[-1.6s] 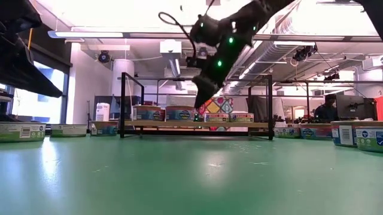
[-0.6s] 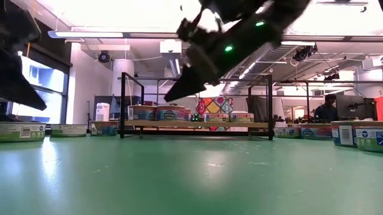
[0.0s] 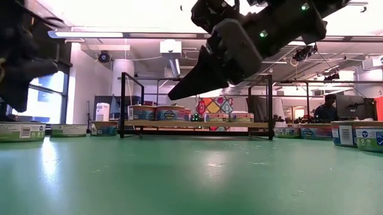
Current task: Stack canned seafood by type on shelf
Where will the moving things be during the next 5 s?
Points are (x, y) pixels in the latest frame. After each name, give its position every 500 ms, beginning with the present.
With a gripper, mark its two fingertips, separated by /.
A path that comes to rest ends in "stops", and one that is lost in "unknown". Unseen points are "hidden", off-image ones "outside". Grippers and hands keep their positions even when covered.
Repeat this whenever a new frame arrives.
green light tuna can: (17, 132) (32, 133) (50, 134) (84, 135) (102, 136) (103, 136) (95, 135) (88, 135) (85, 135) (90, 125) (107, 119)
robot's left gripper: (23, 111)/(23, 111) (37, 125)/(37, 125) (77, 94)/(77, 94) (122, 103)/(122, 103) (111, 104)/(111, 104) (89, 125)/(89, 125) (79, 133)/(79, 133) (69, 132)/(69, 132) (78, 117)/(78, 117) (71, 138)/(71, 138) (77, 134)/(77, 134)
robot's right gripper: (170, 97)/(170, 97) (171, 94)/(171, 94) (169, 92)/(169, 92) (186, 76)/(186, 76) (209, 80)/(208, 81) (167, 103)/(171, 104) (164, 99)/(168, 101) (151, 77)/(156, 80) (148, 75)/(154, 79) (135, 83)/(140, 85) (127, 97)/(135, 94)

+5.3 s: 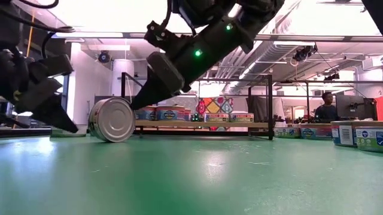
green light tuna can: (112, 119) (119, 120) (125, 120) (132, 119) (139, 118) (189, 109) (216, 108) (217, 114) (217, 115) (232, 116) (245, 117)
robot's left gripper: (77, 131)/(77, 131) (104, 103)/(104, 103) (94, 119)/(94, 119) (108, 112)/(108, 112) (107, 98)/(107, 98) (104, 93)/(104, 93) stops
robot's right gripper: (132, 107)/(140, 105) (140, 116)/(148, 113) (135, 112)/(146, 113) (120, 103)/(137, 107) (145, 117)/(151, 113) (227, 90)/(228, 83) (218, 110)/(220, 105) (220, 114)/(222, 105) (208, 107)/(208, 107) (228, 114)/(228, 114) (240, 113)/(240, 113)

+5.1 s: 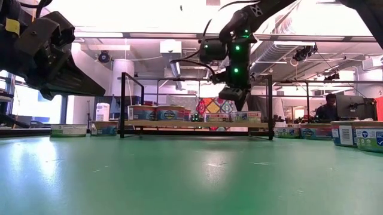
green light tuna can: hidden hidden hidden hidden (81, 136) (84, 137) (87, 138) (89, 137) (90, 133) (106, 119) (156, 132)
robot's left gripper: (104, 93)/(104, 93) (93, 69)/(93, 69) outside outside (77, 99)/(77, 99) (90, 124)/(90, 124) (81, 116)/(81, 116) (77, 131)/(77, 131) (78, 134)/(78, 134) (67, 148)/(67, 148) (79, 134)/(79, 134)
robot's right gripper: (239, 111)/(239, 111) (189, 101)/(189, 101) (198, 110)/(198, 110) (196, 108)/(196, 108) (192, 106)/(192, 106) (184, 99)/(184, 99) (182, 96)/(182, 96) (181, 96)/(181, 96) (162, 94)/(164, 94) (146, 74)/(149, 70) (148, 115)/(154, 109)

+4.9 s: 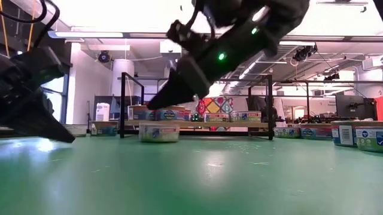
green light tuna can: (159, 131) (142, 135) (119, 136) (117, 132) (124, 128) (131, 124) (137, 121) (137, 121) (138, 121) stops
robot's left gripper: (72, 140)/(72, 140) (112, 98)/(112, 98) (117, 101)/(117, 101) (99, 127)/(99, 127) (93, 134)/(93, 134) (89, 137)/(89, 137) (123, 116)/(123, 116) (136, 91)/(136, 91) (130, 122)/(130, 122) (137, 87)/(136, 87) (118, 85)/(103, 89)
robot's right gripper: (148, 108)/(155, 103) (136, 127)/(141, 126) (143, 90)/(142, 95) (150, 107)/(148, 108) (132, 101)/(134, 95) (139, 124)/(147, 119) (139, 125)/(146, 118) (182, 128)/(186, 122) (189, 142)/(195, 134) (237, 139)/(238, 124) (264, 149)/(263, 131)

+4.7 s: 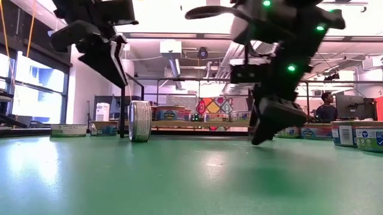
green light tuna can: (140, 121) (140, 121) (140, 121) (146, 116) (178, 92) (211, 95) (222, 108) (221, 110) (228, 107) (229, 118) (229, 132)
robot's left gripper: (127, 85)/(124, 87) (126, 83)/(106, 92) (143, 98)/(126, 107) (147, 125)/(126, 135) (174, 90)/(169, 95) (212, 85)/(212, 92) (218, 102)/(216, 112) (216, 101)/(214, 115) (216, 87)/(215, 104) (211, 88)/(213, 99) (226, 99)/(224, 104)
robot's right gripper: (254, 145)/(252, 128) (269, 145)/(266, 129) (266, 144)/(264, 128) (269, 147)/(266, 132) (307, 103)/(302, 94) (305, 91)/(302, 84) (303, 89)/(300, 84) (303, 89)/(300, 84) (304, 90)/(301, 84) (304, 90)/(301, 84) (290, 105)/(285, 100)

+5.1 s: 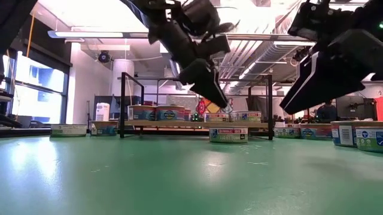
green light tuna can: (229, 134) (214, 136) (199, 138) (197, 138) (189, 138) (193, 139) (180, 139) (167, 139) (163, 138) (171, 135) (178, 129)
robot's left gripper: (226, 104)/(225, 108) (215, 130)/(207, 128) (196, 92)/(191, 89) (184, 136)/(184, 134) (180, 109)/(179, 107) (170, 146)/(171, 147) (168, 148)/(168, 148) (157, 134)/(157, 135) (148, 133)/(148, 133) (147, 146)/(147, 146) (132, 159)/(132, 159)
robot's right gripper: (287, 112)/(282, 108) (291, 98)/(281, 103) (251, 117)/(246, 119) (223, 154)/(226, 154) (224, 119)/(225, 127) (223, 131)/(225, 137) (214, 116)/(218, 118) (196, 75)/(203, 84) (207, 146)/(215, 140) (190, 126)/(200, 124) (166, 97)/(180, 101)

